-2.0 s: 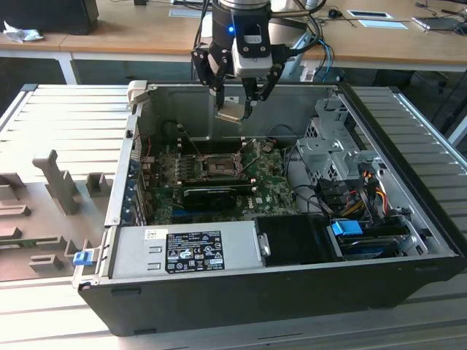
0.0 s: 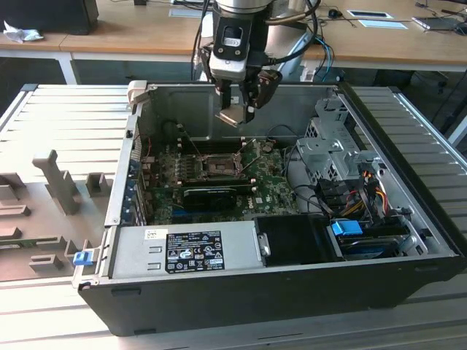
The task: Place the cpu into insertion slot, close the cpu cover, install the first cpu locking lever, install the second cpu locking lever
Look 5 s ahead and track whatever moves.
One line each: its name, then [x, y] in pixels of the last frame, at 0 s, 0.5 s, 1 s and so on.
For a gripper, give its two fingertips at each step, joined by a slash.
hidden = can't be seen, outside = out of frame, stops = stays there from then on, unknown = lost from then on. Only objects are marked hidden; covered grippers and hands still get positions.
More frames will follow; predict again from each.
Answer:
silver CPU chip: [231, 116] [230, 117] [228, 118] [227, 119] [225, 120] [225, 121] [225, 122] [224, 122] stops
gripper: [247, 127]/[227, 116] [245, 129]/[226, 117] [241, 131]/[223, 118] [241, 132]/[222, 119] [240, 133]/[222, 121] [239, 134]/[221, 122] [239, 135]/[221, 122] [238, 136]/[221, 123] stops

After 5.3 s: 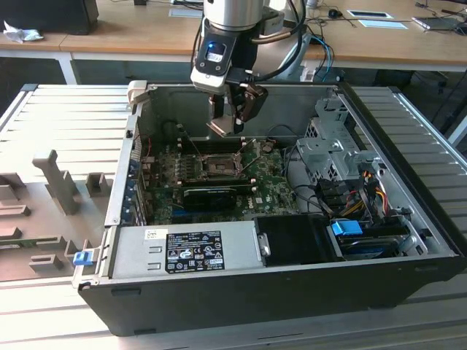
silver CPU chip: [223, 126] [223, 127] [223, 128] [223, 128] [222, 130] [222, 132] [222, 134] [222, 136] [222, 139] [221, 142] [221, 146]
gripper: [237, 139]/[220, 126] [237, 140]/[220, 127] [236, 140]/[220, 127] [236, 142]/[221, 128] [233, 144]/[218, 129] [231, 147]/[219, 132] [231, 149]/[220, 133] [230, 151]/[222, 135] [229, 154]/[225, 138] [228, 158]/[225, 142] [227, 162]/[225, 145]

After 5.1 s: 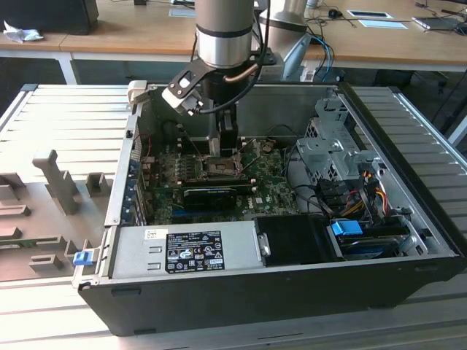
silver CPU chip: [221, 147] [221, 150] [221, 153] [220, 156] [220, 158] [220, 160] [220, 163] stops
gripper: [227, 163]/[225, 146] [227, 167]/[224, 150] [227, 169]/[224, 153] [226, 173]/[224, 157] [225, 172]/[223, 157] [225, 173]/[222, 158] [224, 177]/[222, 161] [224, 178]/[222, 163] stops

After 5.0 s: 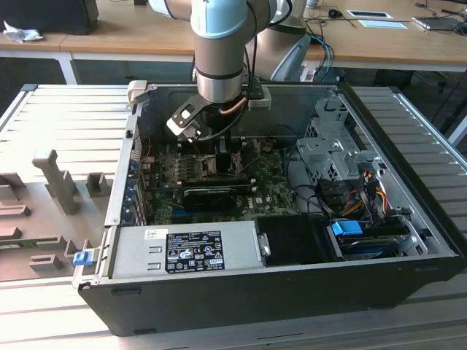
gripper: [224, 181]/[222, 164] [224, 181]/[222, 164] [224, 180]/[222, 165] [224, 179]/[222, 164] [224, 179]/[222, 165] [224, 178]/[222, 163] [223, 174]/[222, 164] [223, 169]/[223, 169] [223, 167]/[223, 167] stops

